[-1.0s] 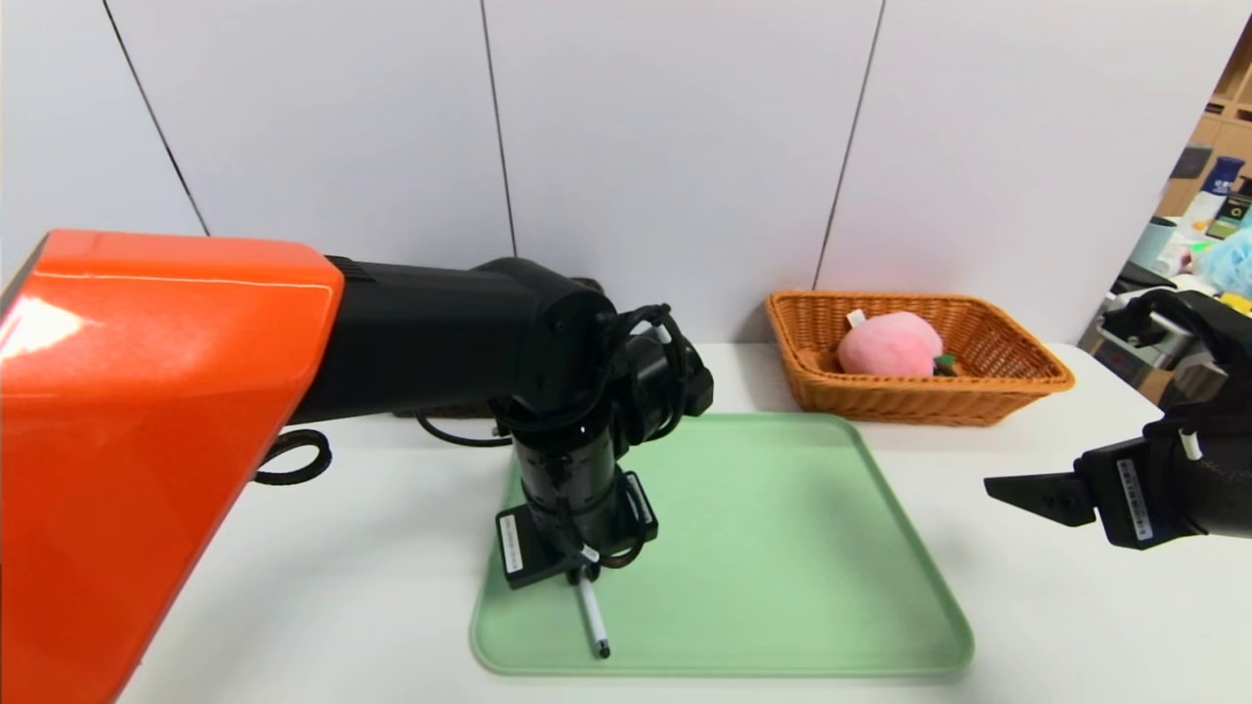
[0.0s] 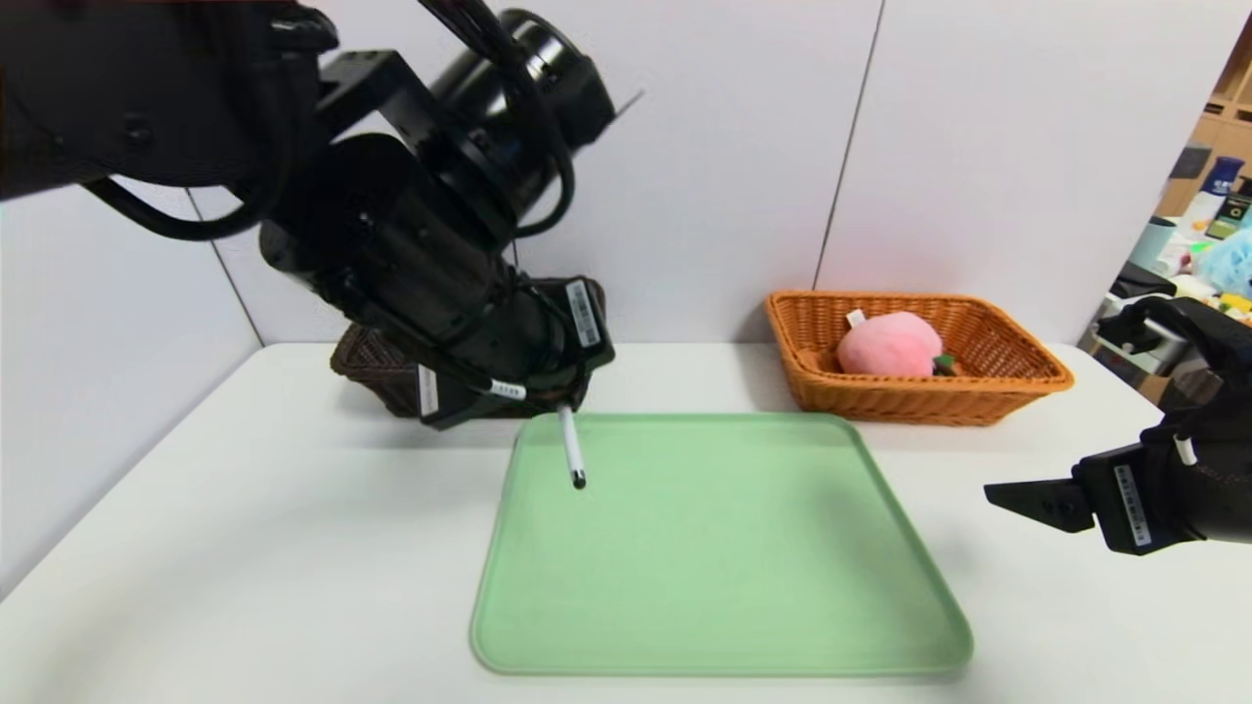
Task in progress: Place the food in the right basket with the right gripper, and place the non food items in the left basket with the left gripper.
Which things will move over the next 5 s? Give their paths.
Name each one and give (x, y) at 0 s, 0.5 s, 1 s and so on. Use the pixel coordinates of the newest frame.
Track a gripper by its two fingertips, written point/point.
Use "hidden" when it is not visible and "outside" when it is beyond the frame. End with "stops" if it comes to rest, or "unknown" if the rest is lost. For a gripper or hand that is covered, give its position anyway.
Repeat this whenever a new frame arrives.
white marker pen: (569, 436) (472, 279) (477, 303) (473, 329) (472, 342) hidden hidden hidden hidden hidden hidden
left gripper: (556, 409)/(577, 405) (460, 260)/(478, 256) (467, 291)/(481, 287) (463, 319)/(480, 315) (450, 325)/(483, 319) (454, 304)/(485, 299) (442, 158)/(446, 151) (409, 239)/(411, 233) (264, 257)/(265, 248) (162, 266)/(162, 254) outside
right gripper: (988, 499)/(984, 487) (987, 479)/(985, 467) (998, 442)/(996, 430) (998, 445)/(996, 433) (1000, 456)/(996, 444) (1000, 448)/(998, 435) (1037, 418)/(1035, 407) (1050, 446)/(1046, 434) (1121, 455)/(1117, 442) (1172, 460)/(1168, 446) outside

